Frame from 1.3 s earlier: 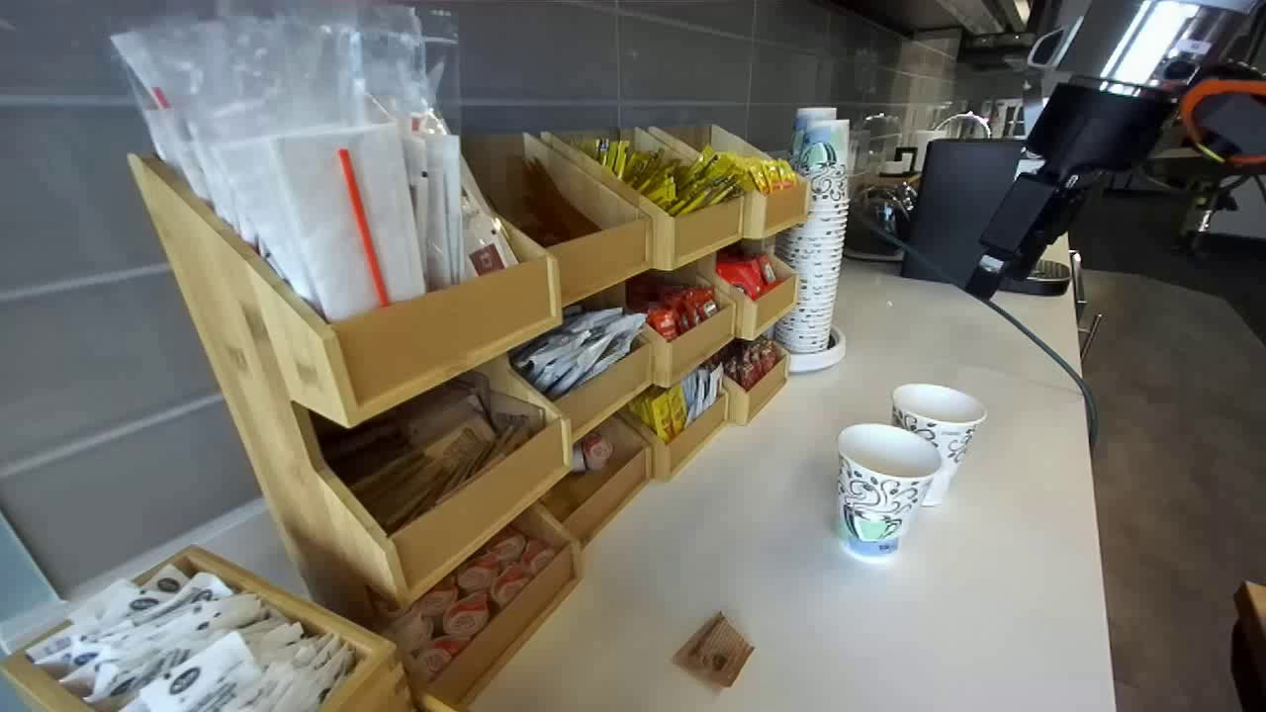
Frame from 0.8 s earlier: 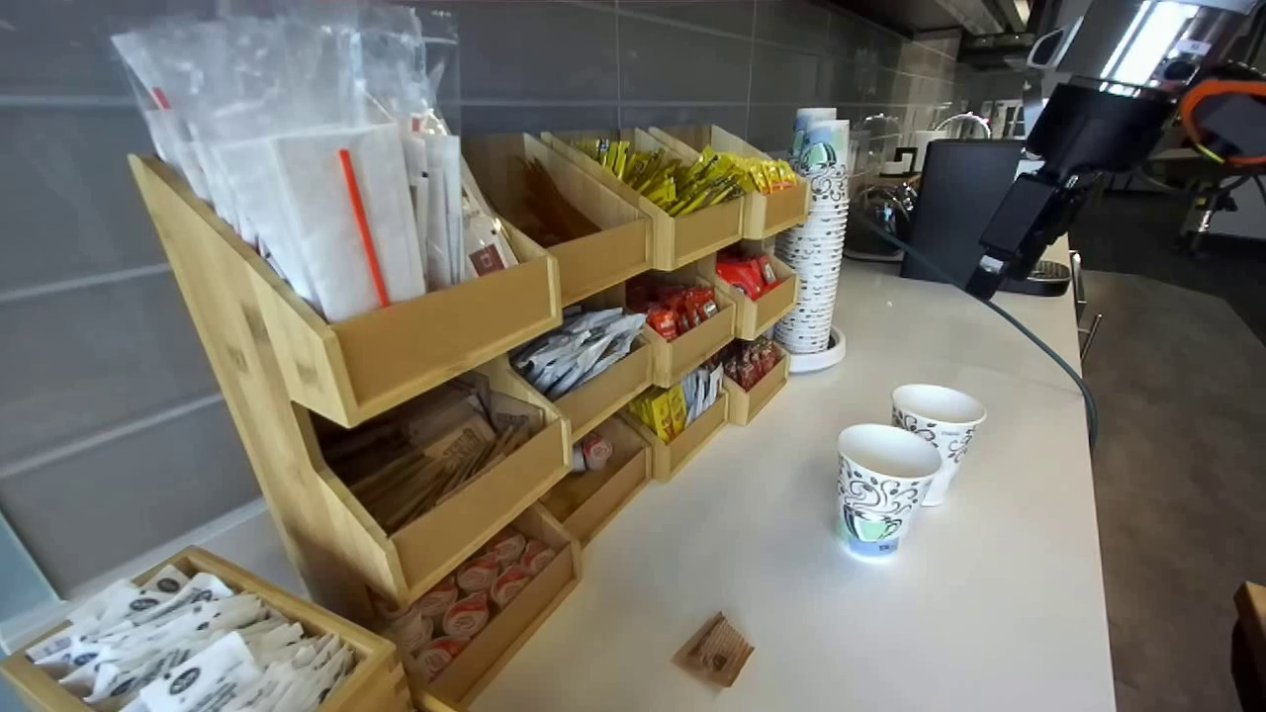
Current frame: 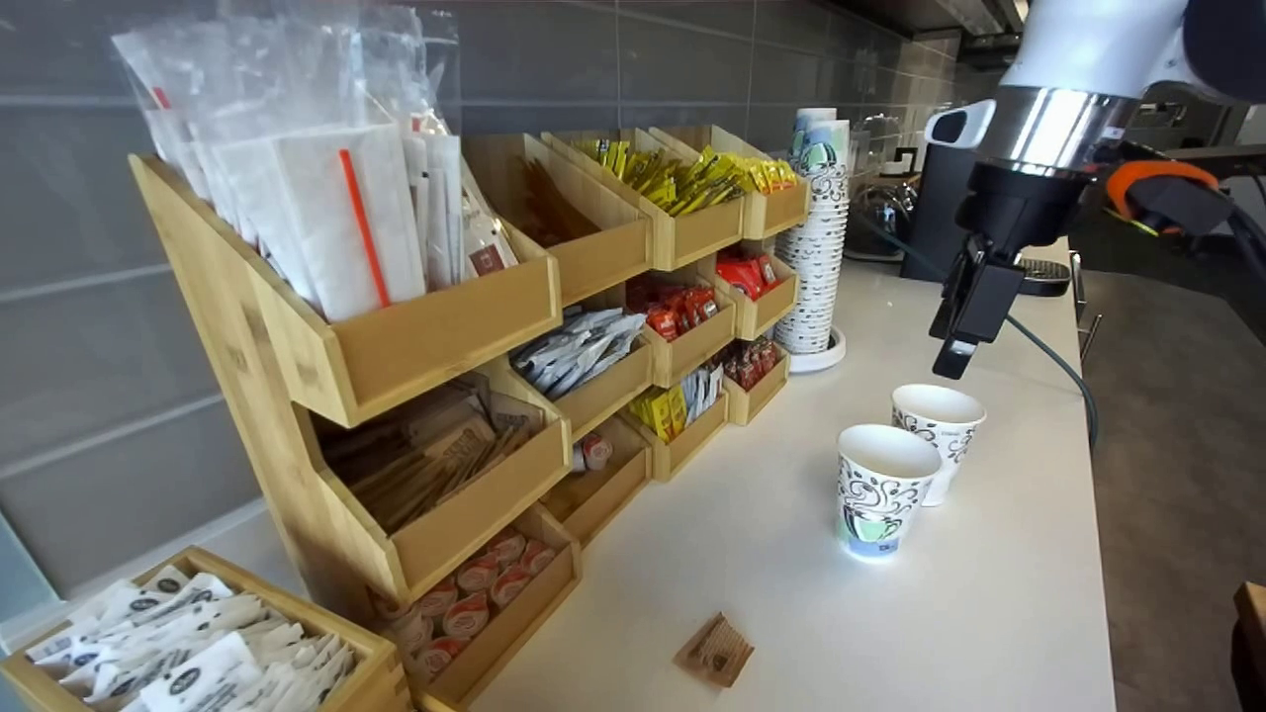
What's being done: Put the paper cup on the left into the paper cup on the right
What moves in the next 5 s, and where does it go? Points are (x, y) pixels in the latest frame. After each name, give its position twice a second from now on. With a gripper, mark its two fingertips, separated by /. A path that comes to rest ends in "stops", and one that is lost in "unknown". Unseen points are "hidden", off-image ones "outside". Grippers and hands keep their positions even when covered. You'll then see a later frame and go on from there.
patterned white paper cup: (882, 489) (882, 489) (882, 489) (881, 490) (871, 437) (903, 344) (952, 306) (976, 320) (980, 339) (974, 350) (966, 352)
gripper: (942, 337)/(945, 372) (891, 365)/(900, 403) (877, 407)/(886, 435) (874, 432)/(876, 438) (862, 391)/(862, 393) (909, 291)/(909, 291) (964, 244)/(964, 245) (989, 271)/(990, 271) (989, 292)/(989, 292) (980, 301)/(981, 302) (971, 300)/(971, 301)

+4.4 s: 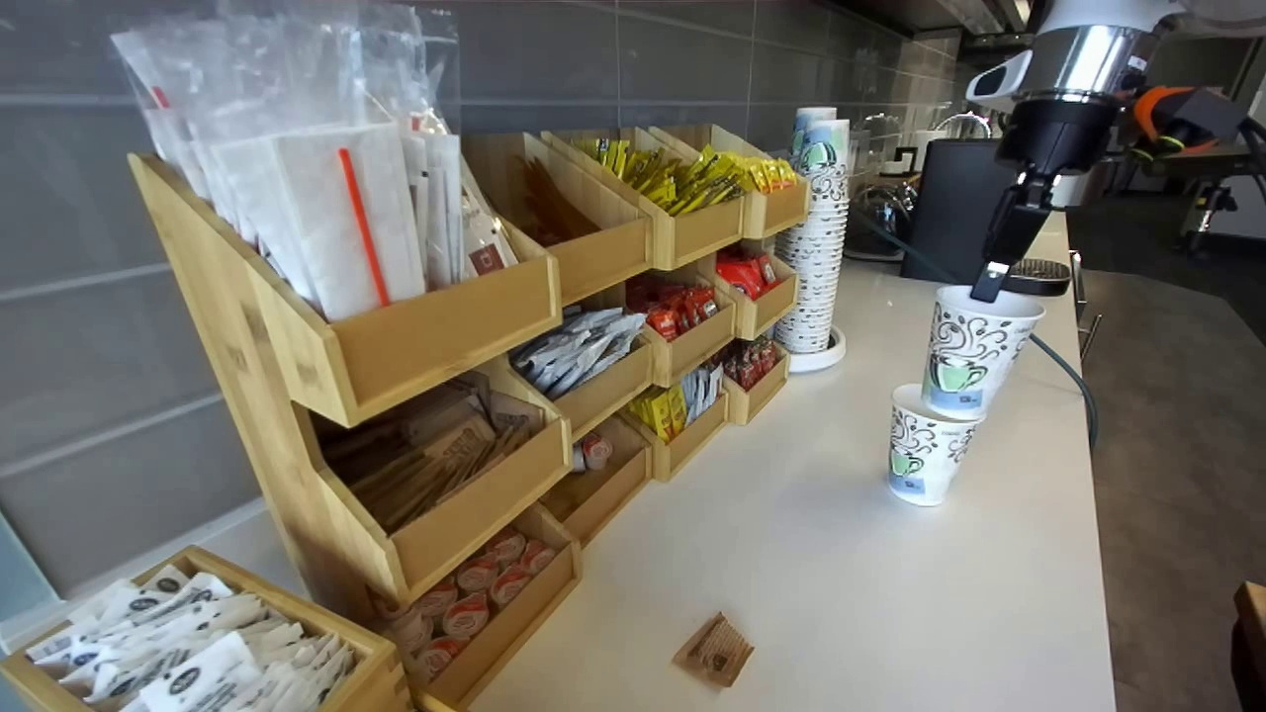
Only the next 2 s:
patterned white paper cup: (975, 350) (967, 352) (959, 354) (944, 408) (936, 437)

